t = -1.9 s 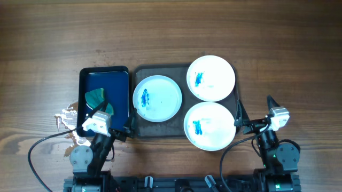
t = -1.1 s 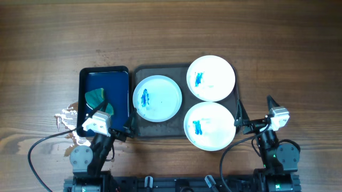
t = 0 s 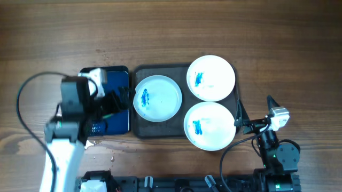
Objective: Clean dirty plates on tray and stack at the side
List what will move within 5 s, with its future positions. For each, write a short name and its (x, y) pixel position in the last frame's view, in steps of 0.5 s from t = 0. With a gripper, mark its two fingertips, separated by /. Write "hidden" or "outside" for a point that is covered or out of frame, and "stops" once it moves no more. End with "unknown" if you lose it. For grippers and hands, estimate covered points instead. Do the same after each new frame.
robot's left gripper: (110, 99)/(133, 92) (98, 104)/(123, 94) (102, 99)/(127, 90) (102, 99)/(127, 89) (103, 98)/(127, 88) (102, 98)/(127, 90) (84, 107)/(106, 93) (85, 107)/(108, 93) (86, 105)/(107, 91) (89, 108)/(102, 98) (96, 109)/(115, 98)
robot's right gripper: (239, 100)/(267, 96) (239, 100)/(267, 96) (224, 108)/(244, 105) (223, 106)/(246, 110) (232, 93)/(257, 103) (185, 91)/(206, 89) (171, 95)/(190, 91) (179, 96)/(179, 96) (180, 99)/(180, 99) stops

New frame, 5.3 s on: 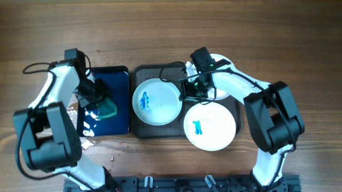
green sponge: (106, 106) (106, 105) (106, 105) (108, 102) (112, 98) (113, 101) (113, 102) (106, 90) (92, 67) (91, 67) (123, 84)
robot's left gripper: (99, 107)/(112, 98) (95, 103)/(108, 95) (99, 103)/(106, 98) (105, 99)/(105, 98) (102, 89)/(102, 89) (106, 98)/(119, 94) (109, 96)/(117, 93) (110, 94)/(110, 94) (92, 79)/(92, 79) (92, 79)/(92, 79) (127, 86)/(127, 86)

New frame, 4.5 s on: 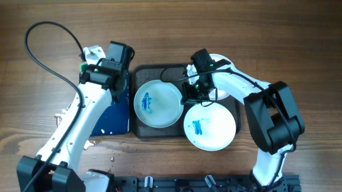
green sponge: (91, 67) (125, 85) (144, 96) (155, 103) (163, 108) (163, 108) (163, 108) (162, 108) (154, 107) (160, 107) (171, 108)
robot's left gripper: (95, 79)/(95, 79) (128, 86)/(128, 86) (144, 89)/(144, 89) (175, 96)/(175, 96) (162, 102)/(162, 102) (163, 102)/(163, 102) (163, 102)/(163, 102) (158, 103)/(158, 103) (157, 104)/(157, 104) (136, 110)/(137, 110) (174, 109)/(174, 109)
robot's right gripper: (182, 103)/(182, 103) (182, 98)/(182, 98) (187, 97)/(187, 97) (188, 98)/(188, 98) (187, 98)/(188, 98) (180, 97)/(190, 96) (178, 96)/(181, 96) (177, 100)/(177, 100) (178, 100)/(178, 100) (178, 100)/(178, 100) (185, 99)/(185, 99)

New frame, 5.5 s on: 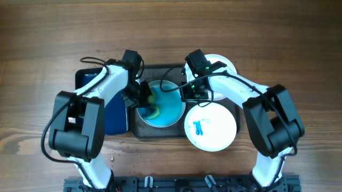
green sponge: (150, 106) (159, 105) (164, 103) (150, 98) (154, 96) (154, 95) (152, 96) (158, 95) (163, 96) (147, 95) (122, 88)
robot's left gripper: (146, 106)/(146, 106) (163, 101)/(163, 101) (159, 97)/(160, 97) (142, 101)/(142, 101) (167, 98)/(167, 98) (155, 88)/(155, 88) (149, 94)/(149, 94) (171, 97)/(171, 97) (159, 95)/(159, 95) (142, 95)/(142, 95) (138, 78)/(138, 78)

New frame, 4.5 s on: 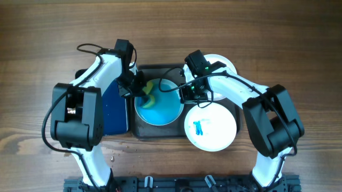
green sponge: (147, 95) (122, 88) (109, 96) (108, 106) (108, 105) hidden hidden hidden hidden (108, 105) (108, 105)
light blue plate: (159, 102) (162, 103) (163, 104) (153, 93) (130, 85) (113, 86) (107, 83) (107, 76) (150, 65) (230, 46) (265, 71)
robot's left gripper: (142, 95)/(142, 95) (138, 78)/(138, 78) (100, 85)/(100, 85) (90, 98)/(112, 83) (49, 103)/(65, 77) (34, 115)/(47, 86) (34, 115)/(47, 86) (34, 115)/(47, 86) (36, 113)/(48, 85) (91, 91)/(107, 78) (104, 92)/(122, 81)
robot's right gripper: (183, 102)/(183, 102) (185, 104)/(185, 104) (186, 101)/(187, 101) (181, 83)/(181, 83) (148, 75)/(148, 75) (132, 79)/(132, 79) (114, 70)/(114, 69) (108, 58)/(109, 58) (144, 60)/(144, 60) (274, 53)/(275, 54) (292, 91)/(292, 91)

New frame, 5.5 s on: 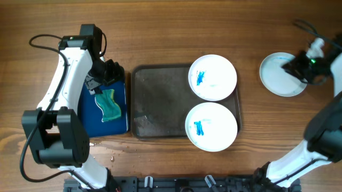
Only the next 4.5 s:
green sponge: (108, 105) (108, 105) (112, 105) (117, 103) (118, 104) (120, 105) (120, 103) stops
white plate with blue smear: (213, 77) (213, 77) (214, 78) (219, 79) (220, 79) (220, 79) (220, 79) (220, 79) (214, 81) (196, 89)
white plate with blue smear: (211, 127) (211, 127) (212, 127) (217, 128) (217, 129) (217, 129) (217, 129) (217, 129) (218, 131) (220, 142)
blue water tub: (102, 101) (102, 101) (105, 100) (110, 99) (112, 98) (112, 96) stops
robot's left gripper: (103, 92)/(122, 82) (105, 83)/(108, 82) (129, 90)/(131, 89) (128, 91)/(136, 90) (113, 102)/(125, 99) (113, 104)/(125, 100) (111, 101)/(124, 96) (118, 98)/(118, 98) (118, 98)/(118, 98) (117, 95)/(117, 95)
robot's right gripper: (281, 67)/(284, 70) (184, 86)/(188, 85) (185, 87)/(189, 87) (184, 88)/(190, 87) (194, 89)/(213, 89) (195, 91)/(214, 90) (194, 93)/(212, 91) (219, 78)/(237, 80) (230, 91)/(235, 92) (215, 92)/(215, 92)

